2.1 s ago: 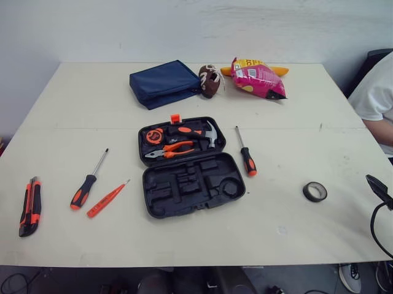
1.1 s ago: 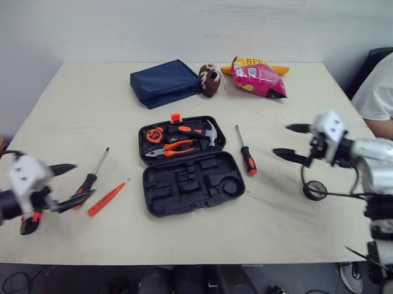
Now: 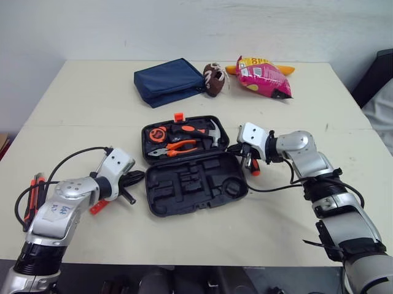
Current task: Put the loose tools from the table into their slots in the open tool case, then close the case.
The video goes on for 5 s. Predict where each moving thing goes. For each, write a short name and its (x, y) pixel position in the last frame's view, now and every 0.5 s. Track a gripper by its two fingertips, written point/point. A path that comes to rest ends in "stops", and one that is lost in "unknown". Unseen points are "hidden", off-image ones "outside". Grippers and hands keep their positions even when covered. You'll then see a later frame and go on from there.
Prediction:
black tool case: (192, 165) (191, 176) (190, 192) (189, 197) (189, 197) (189, 197) (191, 197) stops
black and orange Phillips screwdriver: (91, 179) (91, 179) (91, 179) (91, 179) (91, 179) (91, 179) (94, 178) (94, 178) (94, 172) (141, 175) (179, 188)
black and orange utility knife: (35, 203) (35, 203) (35, 203) (35, 203) (35, 203) (34, 203) (37, 200) (37, 200) (37, 199) (40, 197) (42, 196)
left gripper: (144, 173)/(145, 175) (146, 176)/(146, 179) (144, 186)/(144, 190) (97, 183)/(105, 190) (22, 174)/(42, 184) (6, 177)/(27, 181) (40, 181)/(63, 192) (71, 182)/(94, 190) (82, 182)/(97, 187) (122, 181)/(129, 188) (155, 188)/(158, 196)
right gripper: (227, 148)/(227, 151) (227, 162)/(228, 164) (230, 180)/(231, 183) (258, 177)/(256, 187) (300, 159)/(292, 182) (304, 148)/(289, 174) (265, 155)/(255, 190) (253, 161)/(247, 201) (255, 159)/(247, 197) (259, 158)/(251, 194) (262, 159)/(254, 195)

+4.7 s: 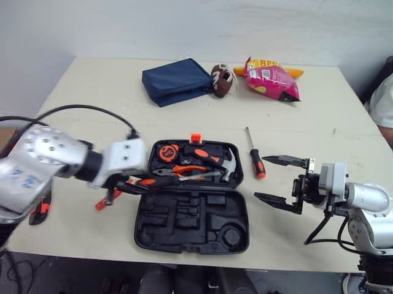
black and orange Phillips screwdriver: (173, 179) (182, 193) (185, 195) (187, 195) (186, 192) (186, 192) (187, 194) (190, 194) (189, 194) (187, 195) (185, 196)
black and orange utility knife: (42, 196) (42, 196) (42, 196) (42, 195) (42, 195) (42, 195) (46, 194) (51, 192) (49, 193) (46, 195) (43, 198)
left gripper: (147, 183)/(152, 191) (161, 191)/(162, 200) (165, 192)/(166, 201) (166, 193)/(166, 205) (169, 179)/(169, 185) (187, 184)/(187, 187) (190, 191)/(190, 195) (195, 190)/(194, 194) (85, 146)/(104, 164) (94, 144)/(112, 166) (102, 143)/(120, 168)
right gripper: (261, 158)/(254, 194) (262, 160)/(255, 196) (261, 160)/(254, 196) (262, 163)/(254, 199) (262, 167)/(254, 203) (262, 168)/(254, 203) (264, 168)/(255, 202) (270, 173)/(262, 206) (351, 174)/(327, 200) (330, 169)/(306, 189) (309, 165)/(284, 178)

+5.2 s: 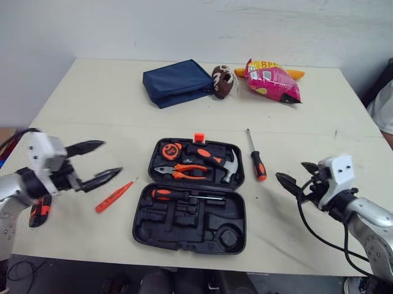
black and orange flathead screwdriver: (257, 157) (257, 157) (257, 156) (251, 139) (244, 117) (226, 160) (209, 202) (208, 207) stops
left gripper: (105, 142)/(123, 168) (133, 155)/(146, 185) (161, 167)/(170, 202) (165, 173)/(170, 211) (164, 177)/(165, 217) (149, 187)/(152, 227) (136, 195)/(140, 234) (135, 192)/(141, 230) (136, 190)/(142, 228) stops
right gripper: (301, 163)/(276, 174) (285, 165)/(263, 173) (269, 167)/(251, 172) (262, 150)/(248, 156) (258, 127)/(248, 137) (241, 163)/(235, 173) (226, 200)/(224, 210) (225, 204)/(223, 213) (226, 204)/(224, 216) (222, 203)/(221, 221) (198, 204)/(199, 208)

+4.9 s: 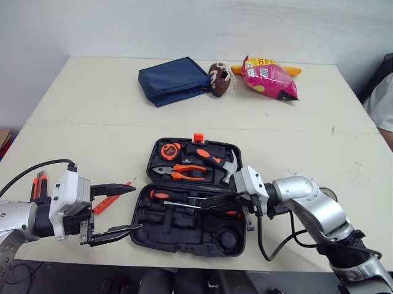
orange voltage tester pen: (113, 197) (113, 197) (112, 197) (113, 197) (112, 197) (112, 198) (112, 197) (113, 197) (120, 193) (120, 191) (136, 182)
black and orange utility knife: (38, 201) (38, 201) (39, 201) (39, 201) (37, 202) (37, 201) (38, 200) (40, 199) (49, 193) stops
left gripper: (136, 188)/(142, 225) (136, 188)/(142, 225) (133, 190)/(139, 226) (64, 182)/(83, 208) outside outside outside (97, 193)/(117, 208) (110, 186)/(129, 201) (116, 188)/(125, 195) (133, 178)/(136, 187)
right gripper: (198, 203)/(200, 208) (197, 206)/(197, 209) (195, 205)/(196, 209) (259, 178)/(252, 195) (356, 179)/(340, 203) (363, 187)/(348, 214) (314, 180)/(305, 213) (265, 173)/(262, 213) (251, 172)/(250, 214) (250, 172)/(248, 213) (252, 176)/(251, 216)

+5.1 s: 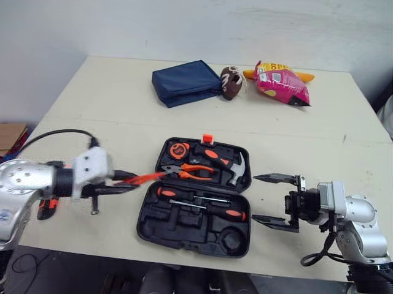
orange voltage tester pen: (140, 179) (174, 205) (173, 211) (173, 211) (172, 210) (172, 209) stops
black and orange utility knife: (50, 192) (46, 195) (47, 194) (49, 193) (49, 193) (48, 194) (48, 194) (48, 194) (48, 194) (48, 194) (44, 197)
left gripper: (138, 175)/(139, 186) (168, 200)/(167, 210) (168, 207)/(167, 216) (168, 206)/(167, 215) (167, 206)/(166, 215) (166, 204)/(164, 217) (168, 203)/(167, 216) (174, 204)/(172, 212) (179, 202)/(177, 206) (181, 192)/(180, 197) outside
right gripper: (253, 177)/(251, 216) (259, 187)/(258, 226) (260, 190)/(260, 230) (258, 188)/(257, 228) (258, 185)/(256, 225) (256, 185)/(255, 225) (256, 186)/(255, 226) (257, 188)/(256, 227) (261, 189)/(259, 226) (274, 184)/(270, 221) outside

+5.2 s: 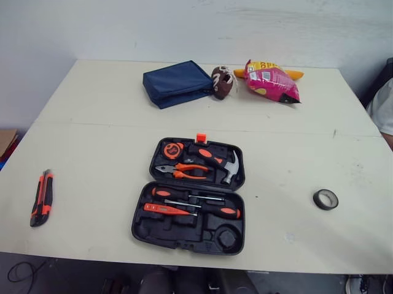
black and orange utility knife: (42, 198) (36, 203) (44, 197) (44, 197) (43, 197) (44, 198) (93, 206) (143, 214) (173, 223) (174, 232) (174, 231)
left gripper: outside (0, 187)/(3, 195) (29, 196)/(37, 196) (33, 197)/(53, 198) (36, 192)/(67, 192) (38, 198)/(55, 198) (88, 205)/(99, 210) (138, 211)/(143, 222) (168, 219)/(168, 234) (167, 228)/(166, 241) (166, 227)/(165, 241)
right gripper: outside (348, 162)/(325, 188) (257, 162)/(253, 199) (245, 162)/(241, 202) (240, 163)/(236, 203) (239, 164)/(236, 203) (246, 171)/(244, 211) (252, 178)/(251, 218) (260, 186)/(259, 227) (268, 193)/(266, 234) (272, 195)/(270, 236)

